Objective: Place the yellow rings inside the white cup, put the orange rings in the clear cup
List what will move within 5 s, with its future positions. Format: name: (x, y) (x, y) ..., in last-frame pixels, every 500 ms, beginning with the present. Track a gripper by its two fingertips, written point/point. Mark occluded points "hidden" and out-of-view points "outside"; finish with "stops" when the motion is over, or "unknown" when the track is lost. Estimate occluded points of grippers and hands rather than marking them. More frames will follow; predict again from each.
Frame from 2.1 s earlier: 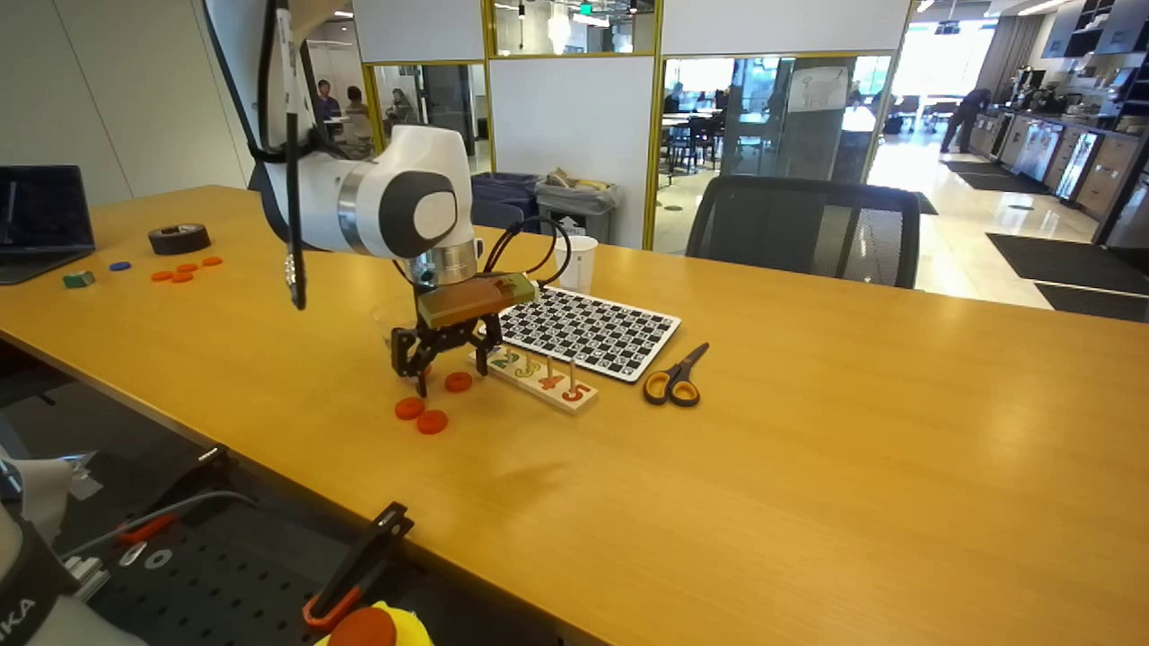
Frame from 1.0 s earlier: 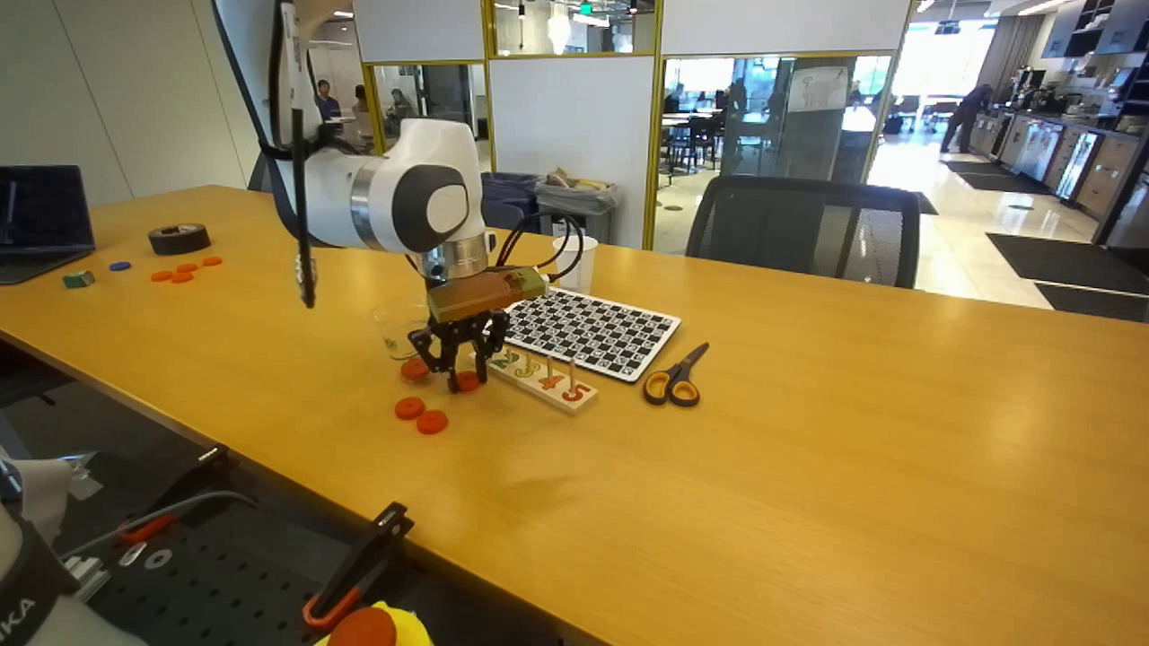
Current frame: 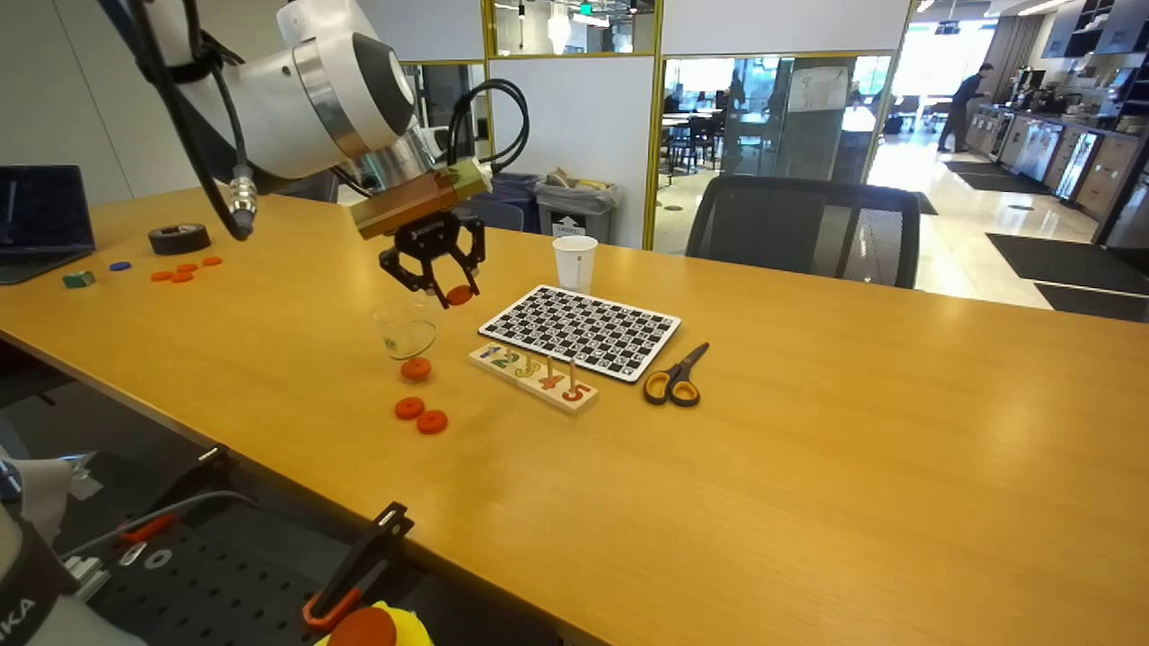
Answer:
orange ring: (460, 294) (396, 297) (376, 295) (387, 291) (403, 310) (422, 364) stops
gripper: (472, 291)/(447, 304) (409, 296)/(381, 304) (386, 295)/(357, 300) (405, 292)/(377, 298) (419, 292)/(381, 299) (432, 287)/(370, 294) (462, 292)/(404, 287) (459, 316)/(395, 312) (446, 341)/(373, 349) (433, 365)/(363, 383) (423, 385)/(356, 406)

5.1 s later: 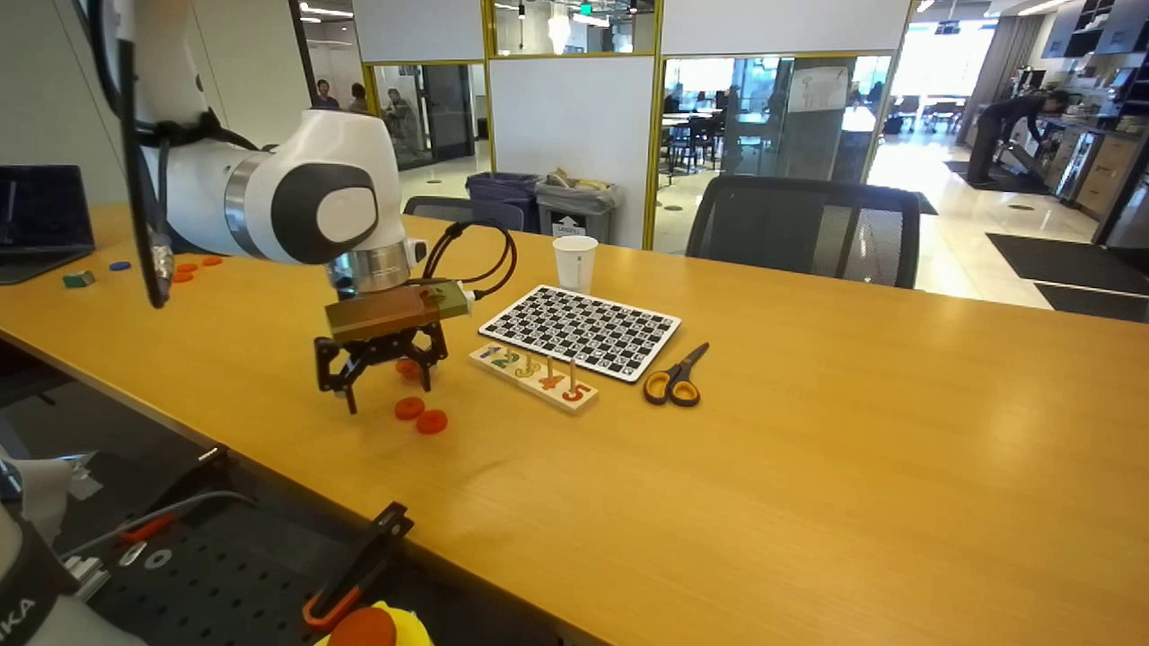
orange ring: (409, 407) (409, 407) (409, 407) (409, 407) (409, 407) (409, 407) (409, 407) (409, 407) (408, 407) (407, 390) (409, 351)
gripper: (422, 388)/(356, 408) (425, 400)/(359, 422) (425, 400)/(360, 423) (427, 395)/(363, 417) (431, 389)/(368, 411) (435, 389)/(371, 412) (435, 390)/(371, 412) (432, 395)/(370, 416) (419, 405)/(390, 415) (421, 394)/(393, 404) (421, 364)/(392, 374)

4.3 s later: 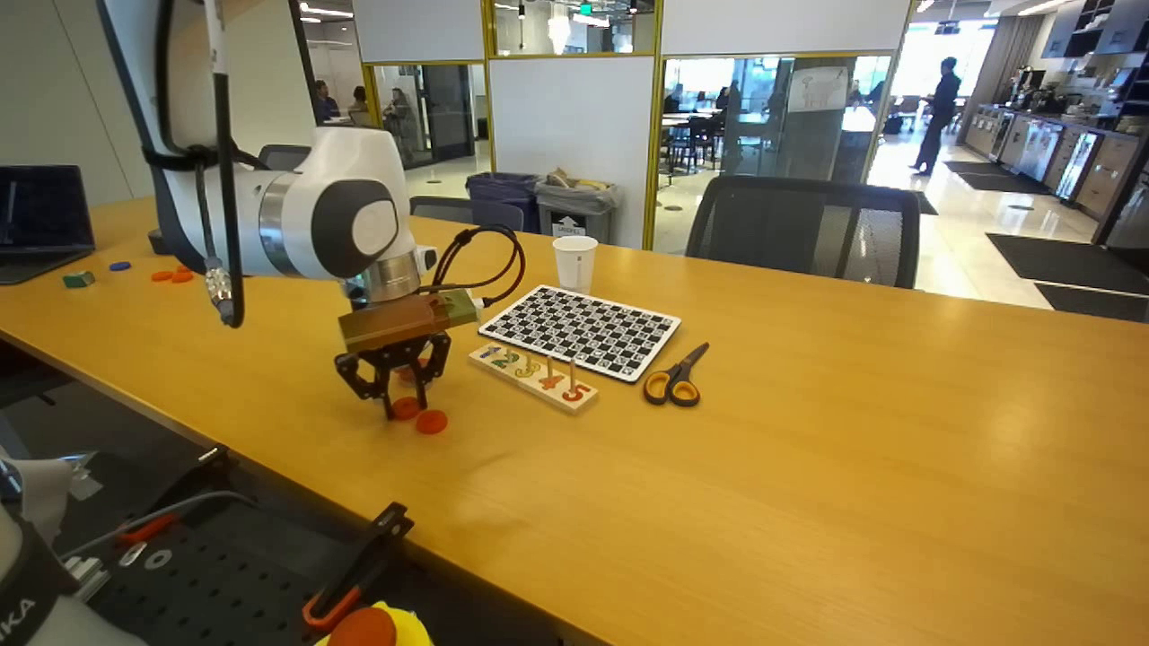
orange ring: (406, 407) (408, 369) (410, 331) (403, 298) (395, 293) (395, 328) (403, 363) (406, 370) (406, 370) (406, 370) hidden
gripper: (419, 403)/(391, 413) (421, 378)/(392, 388) (426, 338)/(396, 348) (421, 292)/(391, 298) (410, 292)/(380, 294) (409, 307)/(379, 308) (431, 301)/(369, 298) (448, 296)/(386, 286) (467, 326)/(417, 311) (450, 383)/(406, 361) (443, 415)/(404, 386)

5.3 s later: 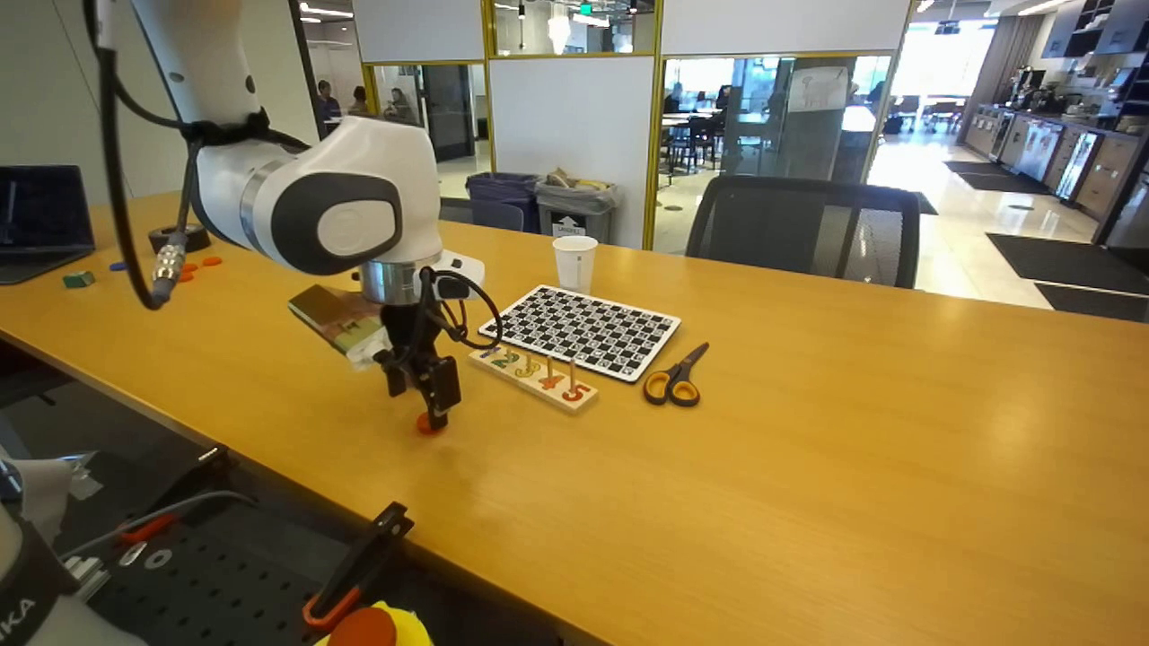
orange ring: (431, 422) (431, 422) (431, 422) (431, 422) (442, 424) (470, 373) (464, 308) (396, 289) (385, 292) (390, 299) (415, 345)
gripper: (437, 424)/(399, 394) (438, 431)/(400, 400) (448, 436)/(410, 404) (444, 438)/(419, 415) (451, 433)/(433, 418) (481, 384)/(462, 372) (477, 313)/(458, 303) (407, 296)/(387, 286) (386, 298)/(365, 287) (398, 308)/(377, 298) (419, 314)/(391, 299)

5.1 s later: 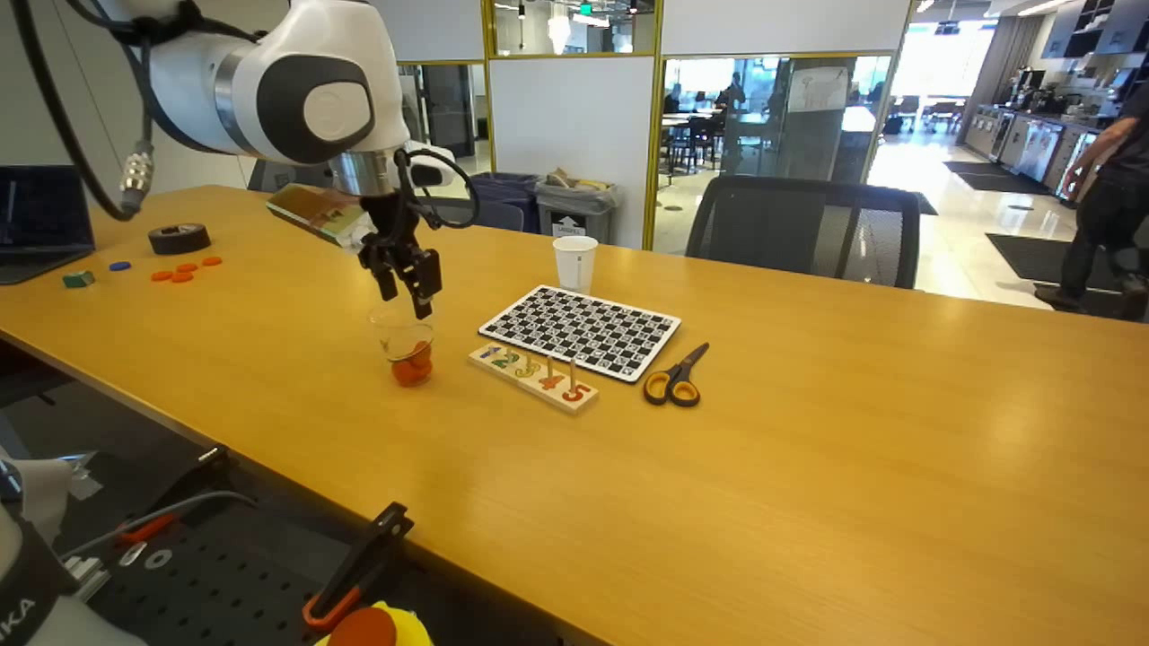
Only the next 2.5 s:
gripper: (424, 314)/(392, 298) (434, 300)/(390, 285) (384, 226)/(338, 220) (310, 142)/(267, 143) (281, 101)/(221, 107) (299, 120)/(226, 119)

